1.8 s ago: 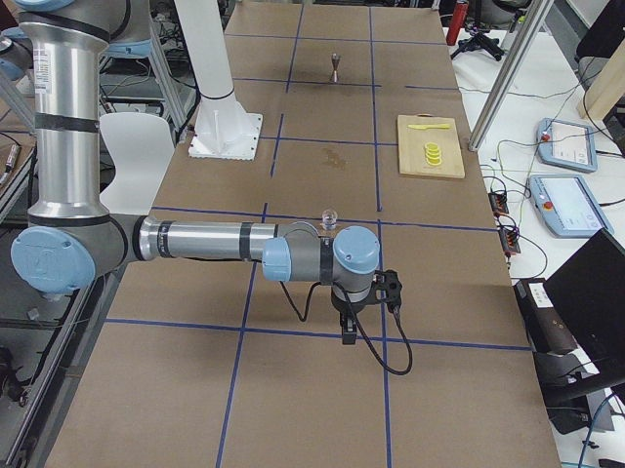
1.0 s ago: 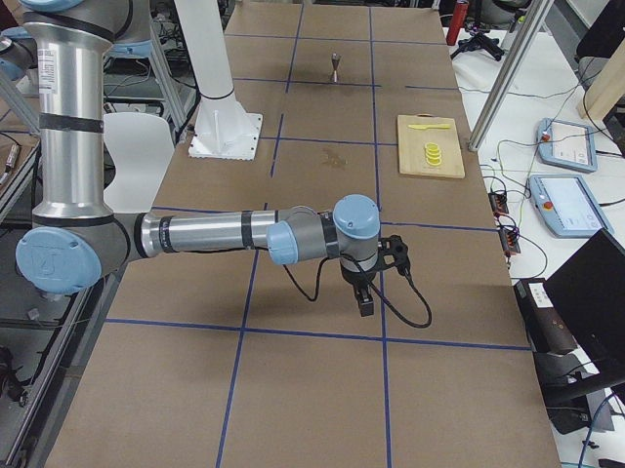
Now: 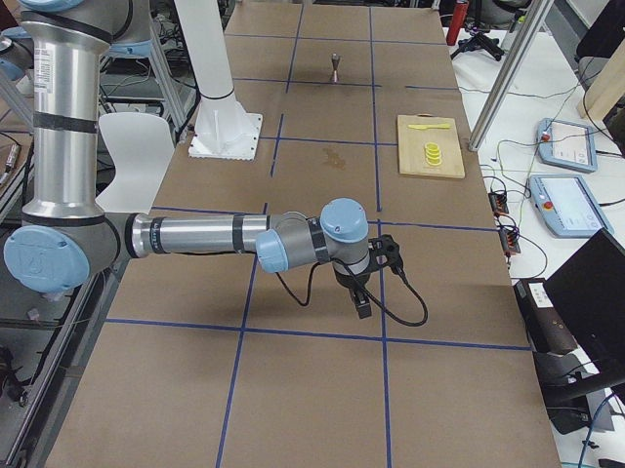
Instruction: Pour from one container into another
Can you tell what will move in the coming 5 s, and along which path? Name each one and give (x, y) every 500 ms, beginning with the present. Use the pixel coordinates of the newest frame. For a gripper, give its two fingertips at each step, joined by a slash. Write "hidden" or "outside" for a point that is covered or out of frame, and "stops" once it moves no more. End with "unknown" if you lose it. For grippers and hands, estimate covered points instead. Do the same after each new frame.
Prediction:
robot's left gripper: outside outside/(364, 4) (366, 21)/(360, 27) (359, 35)/(357, 41) (350, 36)/(351, 45) (344, 42)/(345, 52) (341, 44)/(342, 54) (339, 51)/(339, 62) (336, 58)/(337, 69) (336, 63)/(336, 73) (336, 66)/(337, 76)
robot's right gripper: (352, 281)/(363, 313) (348, 284)/(359, 316) (348, 285)/(359, 317) (347, 286)/(357, 318) (345, 288)/(355, 320) stops

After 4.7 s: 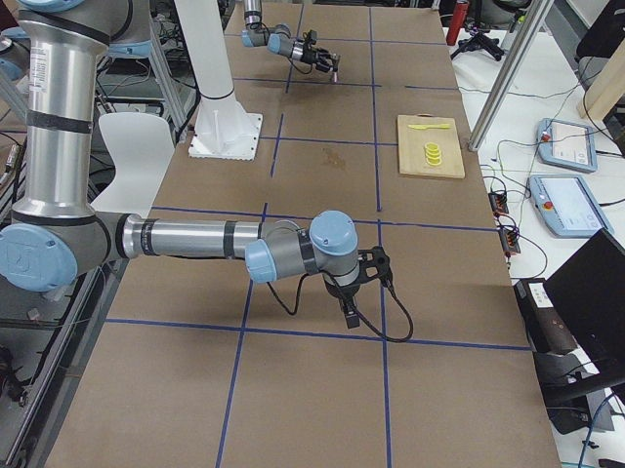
steel jigger: (335, 67) (335, 67) (335, 67) (335, 67) (336, 66) (336, 65) (336, 70) (336, 74) (336, 78) (338, 82) (341, 86)
robot's left gripper: (336, 64)/(336, 74) (336, 67)/(337, 77) (337, 69)/(337, 77) (338, 71)/(338, 76) (338, 72)/(339, 74) (339, 70)/(339, 72) (339, 61)/(338, 64) (331, 75)/(328, 77) (340, 88)/(335, 90) (347, 103)/(342, 104) (346, 103)/(340, 103)
robot's right gripper: (343, 290)/(352, 322) (343, 290)/(352, 322) (344, 289)/(352, 322) (344, 289)/(353, 321) (344, 289)/(353, 321) (344, 289)/(353, 321) (345, 289)/(353, 321) (345, 288)/(353, 321) (347, 287)/(355, 320) (351, 281)/(359, 314) (358, 252)/(363, 284)

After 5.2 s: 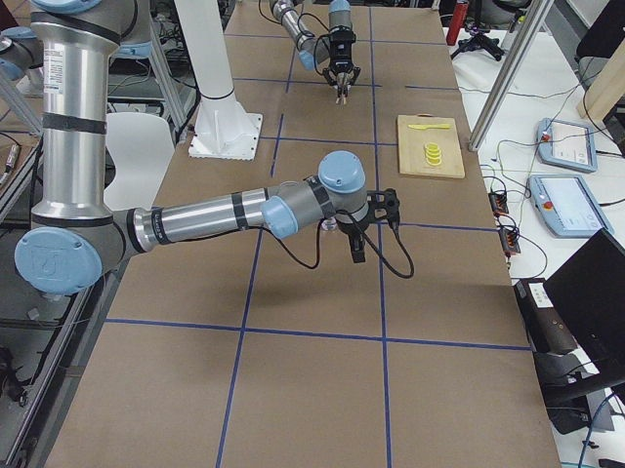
robot's right gripper: (357, 226)/(360, 257) (341, 190)/(341, 217) (328, 190)/(324, 214) (326, 190)/(322, 212) (325, 196)/(323, 217) (327, 204)/(325, 224) (329, 207)/(327, 227) (331, 209)/(329, 228) (334, 212)/(332, 231) (336, 216)/(334, 232) (338, 220)/(336, 230)

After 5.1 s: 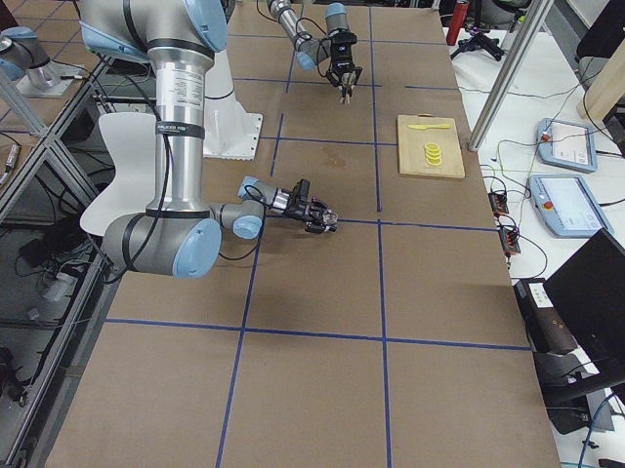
small clear glass cup: (330, 220) (332, 218) (335, 210) (339, 191) (342, 167) (343, 132) (346, 112) (351, 96) (352, 94) stops
robot's right gripper: (338, 220)/(337, 230) (339, 217)/(338, 227) (344, 209)/(342, 220) (347, 196)/(347, 207) (349, 167)/(350, 175) (348, 134)/(351, 142) (346, 103)/(350, 110) (354, 96)/(359, 100) (357, 99)/(362, 102) (355, 100)/(360, 102) (355, 94)/(361, 96)

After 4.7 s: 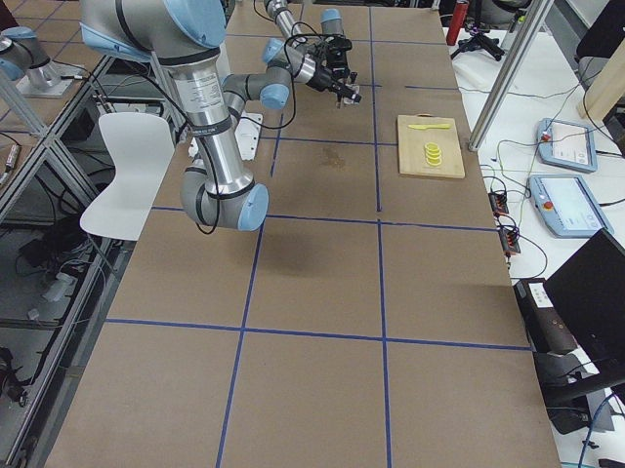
small clear glass cup: (352, 94) (351, 89) (350, 85) stops
robot's right gripper: (355, 98)/(361, 100) (355, 93)/(360, 94) (351, 90)/(357, 90) (350, 89)/(356, 89) (351, 89)/(357, 88) (353, 88)/(358, 86) stops

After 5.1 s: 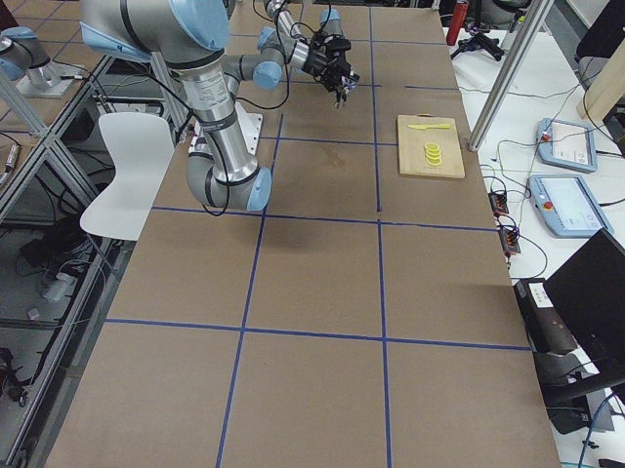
small clear glass cup: (350, 81) (350, 81) (350, 80) (350, 80) (350, 79) (350, 78) (349, 77) (349, 75) (348, 74) (347, 106) (346, 136)
robot's right gripper: (353, 87)/(359, 81) (353, 88)/(359, 81) (354, 87)/(360, 80) (354, 87)/(360, 79) (354, 88)/(360, 79) (354, 87)/(360, 79) (354, 83)/(360, 75) (350, 76)/(356, 75) (350, 78)/(355, 82) (354, 102)/(356, 108) (351, 143)/(352, 152)

